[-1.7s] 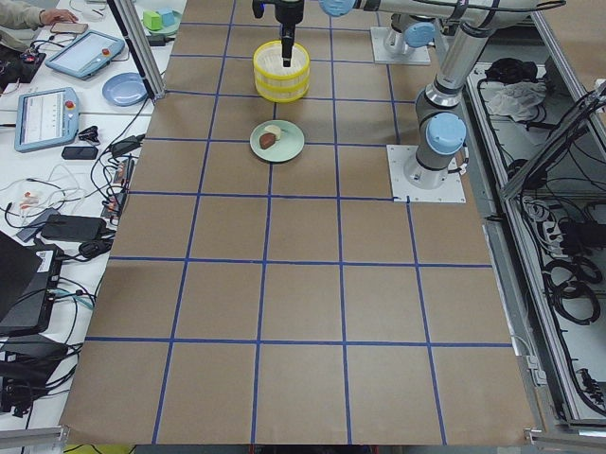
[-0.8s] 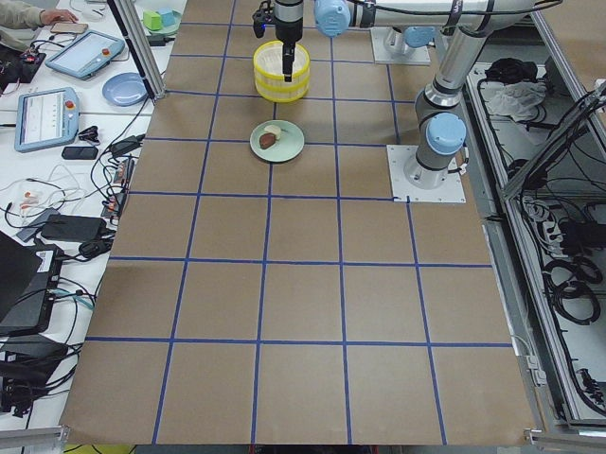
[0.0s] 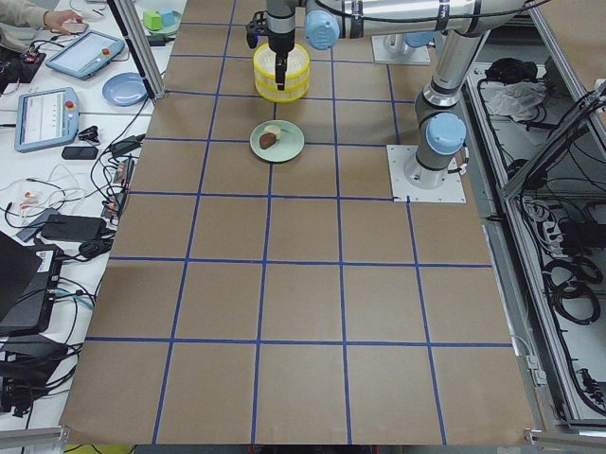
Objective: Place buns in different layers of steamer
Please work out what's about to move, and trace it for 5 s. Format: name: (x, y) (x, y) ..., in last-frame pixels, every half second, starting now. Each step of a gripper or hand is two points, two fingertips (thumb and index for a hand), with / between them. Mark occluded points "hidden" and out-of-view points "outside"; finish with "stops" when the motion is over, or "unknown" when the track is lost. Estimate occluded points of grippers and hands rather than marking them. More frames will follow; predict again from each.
person's hand: (71, 33)/(82, 20) (59, 30)/(73, 17) (46, 28)/(63, 14) (35, 26)/(54, 14) (32, 31)/(46, 23) (29, 36)/(39, 31) stops
robot's left gripper: (282, 90)/(284, 71) (269, 117)/(271, 99) (272, 132)/(274, 114) (276, 142)/(276, 125) (275, 143)/(275, 128) (274, 140)/(274, 134) (272, 135)/(272, 133) (273, 137)/(273, 132) (274, 141)/(274, 127) (274, 139)/(274, 130) (275, 135)/(275, 135)
robot's right gripper: outside outside outside outside outside outside outside (285, 15)/(287, 2) (274, 46)/(276, 33) (277, 51)/(278, 44) (278, 47)/(278, 45)

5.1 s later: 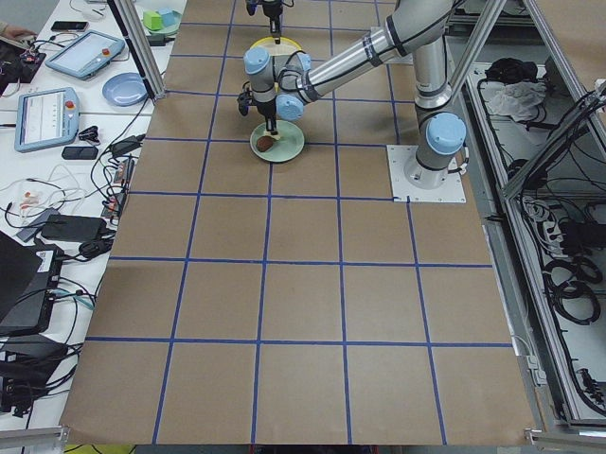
white bun: (271, 132) (271, 132) (271, 132) (271, 132) (272, 132) (272, 132) (267, 127) (260, 121) (254, 84) (260, 78) (268, 77)
yellow steamer layer: (276, 61) (285, 38) (292, 16) (297, 0) (298, 0) stops
robot's left gripper: (275, 135)/(275, 135) (274, 134)/(274, 134) (275, 136)/(275, 132) (276, 139)/(275, 128) (276, 136)/(275, 125) (277, 136)/(276, 127) (276, 132)/(276, 131) (263, 121)/(263, 120) (256, 85)/(256, 84) (263, 66)/(263, 65) (273, 71)/(272, 66)
robot's right gripper: (278, 46)/(279, 45) (289, 21)/(289, 20) outside outside stops

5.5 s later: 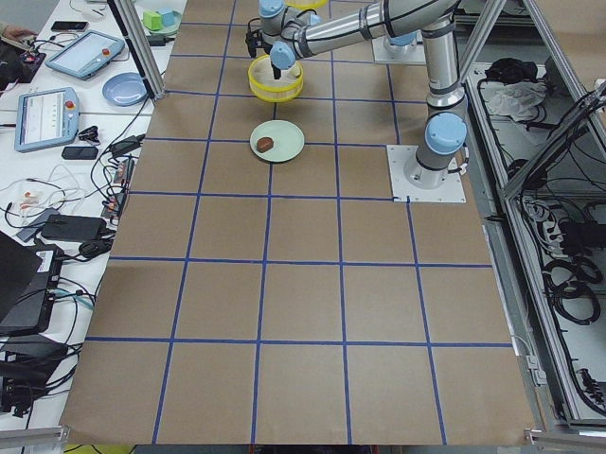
brown bun: (265, 144) (265, 144) (265, 144) (265, 144) (265, 144) (264, 139) (262, 129) (260, 118) (266, 94) (271, 69) (275, 65)
yellow steamer layer: (302, 0) (290, 18) (278, 36) (269, 53) (272, 60) (274, 65) stops
person's hand: (26, 40)/(37, 34) (26, 40)/(37, 34) (26, 40)/(37, 34) (26, 40)/(37, 34) (26, 40)/(38, 34) (26, 40)/(38, 34) (26, 40)/(38, 34) (26, 40)/(38, 34) (39, 33)/(53, 27) (51, 26)/(68, 19) (60, 26)/(76, 17)
robot's left gripper: (277, 78)/(274, 60) (265, 100)/(267, 83) (262, 143)/(266, 125) (264, 149)/(266, 130) (265, 151)/(266, 133) (266, 152)/(265, 138) (267, 140)/(267, 136) (259, 111)/(259, 109) (260, 81)/(260, 79) (271, 66)/(270, 64) (276, 64)/(275, 62)
robot's right gripper: outside outside (282, 12)/(282, 10) (275, 36)/(275, 35) (277, 45)/(277, 44) (279, 47)/(279, 46) (281, 48)/(281, 47) (279, 43)/(280, 37) outside outside outside

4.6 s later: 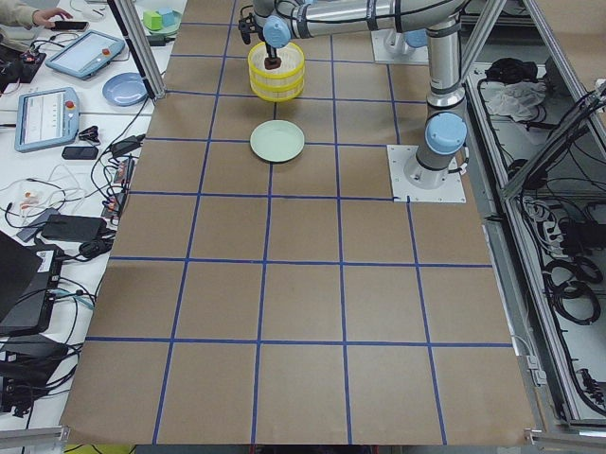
person's hand: (54, 25)/(72, 17) (62, 26)/(78, 16) (68, 26)/(82, 16) (68, 23)/(82, 17) stops
robot's left gripper: (273, 65)/(272, 63) (276, 65)/(276, 63) (280, 73)/(276, 58) (278, 71)/(274, 53) (262, 91)/(264, 74) (262, 102)/(266, 83) (275, 83)/(278, 64) (283, 73)/(284, 53) (285, 77)/(285, 57) (289, 79)/(289, 59) (290, 79)/(290, 59)

